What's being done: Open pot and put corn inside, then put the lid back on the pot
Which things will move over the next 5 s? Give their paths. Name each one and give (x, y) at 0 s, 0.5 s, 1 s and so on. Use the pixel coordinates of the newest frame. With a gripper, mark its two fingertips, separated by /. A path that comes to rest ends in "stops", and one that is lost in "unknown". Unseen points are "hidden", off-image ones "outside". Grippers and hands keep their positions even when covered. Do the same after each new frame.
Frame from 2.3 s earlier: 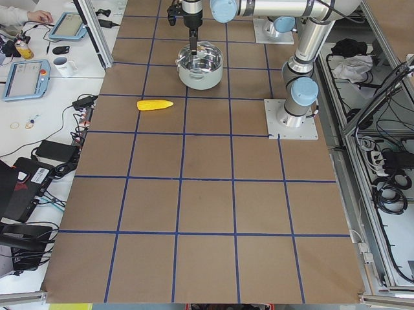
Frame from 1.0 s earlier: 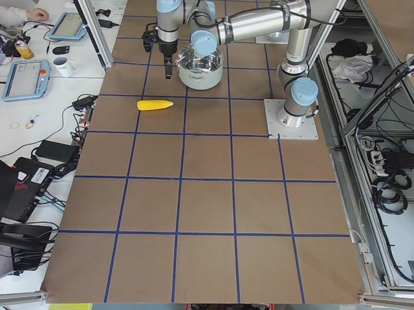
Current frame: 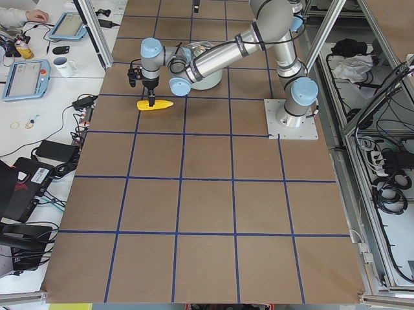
yellow corn cob: (154, 105) (154, 105) (154, 105) (155, 105) (153, 104) (157, 91) (163, 73) (170, 54) (182, 51) (196, 55) (198, 59)
robot's left gripper: (151, 107)/(149, 93) (152, 112)/(149, 99) (152, 112)/(150, 98) (153, 114)/(151, 101) (152, 110)/(151, 104) (148, 103)/(147, 96) (150, 88)/(149, 82) (162, 64)/(162, 58) (182, 50)/(182, 46) (194, 60)/(194, 56) (195, 63)/(195, 56)
robot's right gripper: (195, 12)/(196, 3) (195, 41)/(197, 31) (198, 50)/(200, 39) (197, 53)/(199, 43) (197, 52)/(198, 47) (196, 50)/(197, 44) (194, 23)/(195, 18) outside outside stops

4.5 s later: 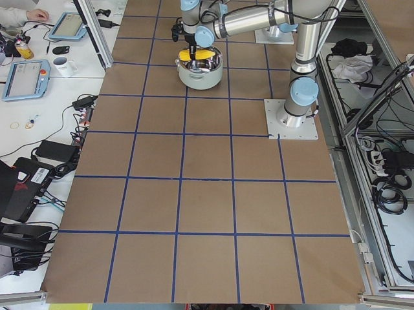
yellow corn cob: (196, 55) (198, 59) (200, 64) stops
glass pot lid: hidden hidden hidden hidden (210, 12) (206, 28) (202, 45) (200, 52) (200, 54) stops
robot's left gripper: (194, 60)/(194, 56) (195, 63)/(195, 56) (199, 64)/(199, 52) (194, 57)/(195, 45) (181, 45)/(185, 34) (180, 46)/(183, 33) (180, 45)/(183, 32) (186, 50)/(189, 37) (188, 51)/(191, 39) (192, 56)/(194, 44) (192, 57)/(195, 45)
robot's right gripper: outside outside outside outside (208, 0)/outside (200, 25)/(201, 20) (196, 41)/(198, 36) (196, 48)/(198, 42) (196, 50)/(197, 44) stops

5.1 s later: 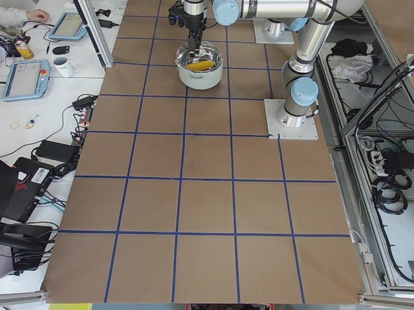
robot's right gripper: (196, 52)/(197, 46) (197, 52)/(199, 47) (198, 53)/(200, 47) (198, 53)/(200, 48) (198, 53)/(200, 48) (197, 53)/(199, 48) (198, 53)/(200, 48) (198, 54)/(200, 48) (195, 45)/(199, 35) (198, 10)/(200, 1) outside

